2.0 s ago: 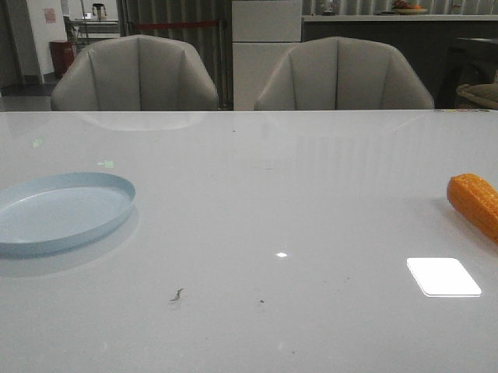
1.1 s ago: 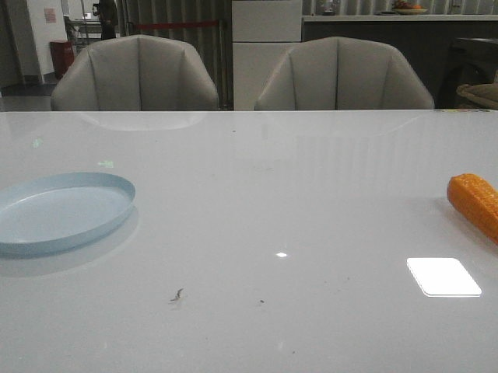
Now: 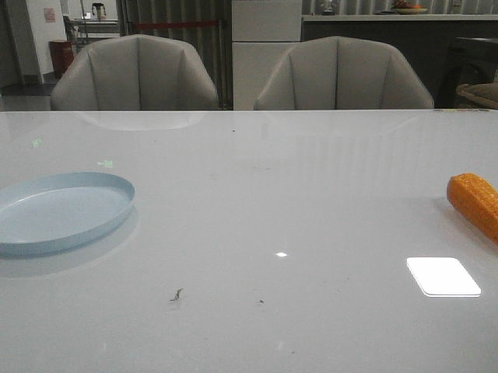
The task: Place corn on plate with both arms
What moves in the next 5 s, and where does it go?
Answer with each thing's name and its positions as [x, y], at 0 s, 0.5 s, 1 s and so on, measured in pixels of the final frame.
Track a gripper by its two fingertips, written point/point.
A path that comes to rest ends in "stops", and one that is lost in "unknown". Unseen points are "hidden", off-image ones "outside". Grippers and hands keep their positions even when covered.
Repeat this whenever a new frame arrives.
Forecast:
light blue plate: [54, 213] [54, 213] [54, 213] [54, 213] [54, 213] [55, 213] [60, 210] [93, 181] [185, 127] [247, 157] [246, 184]
robot's left gripper: outside outside outside outside outside outside/[13, 194] outside/[13, 214] [29, 184]/[38, 181] [120, 136]/[127, 132] [178, 157]/[186, 153] [176, 215]/[185, 213]

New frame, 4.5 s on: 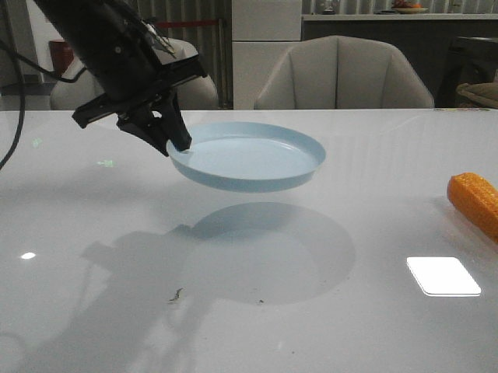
light blue plate: [247, 156] [246, 183] [246, 210] [246, 231] stops
orange corn cob: [487, 210] [487, 210] [487, 210] [487, 210] [487, 210] [487, 210] [487, 210] [487, 210] [486, 206] [424, 167] [329, 150]
robot's left gripper: [177, 155]/[186, 152] [176, 215]/[185, 213] [168, 233]/[192, 228] [165, 106]/[195, 103] outside outside outside outside stops
robot's right gripper: outside outside outside outside outside outside [482, 181]/outside [472, 185]/outside [471, 224]/outside [423, 165]/[457, 166] [266, 185]/[298, 179]

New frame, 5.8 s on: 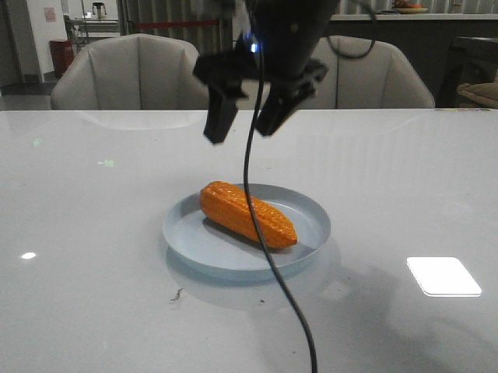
robot's right gripper: [213, 148]/[255, 142] outside outside outside outside outside outside outside outside outside outside

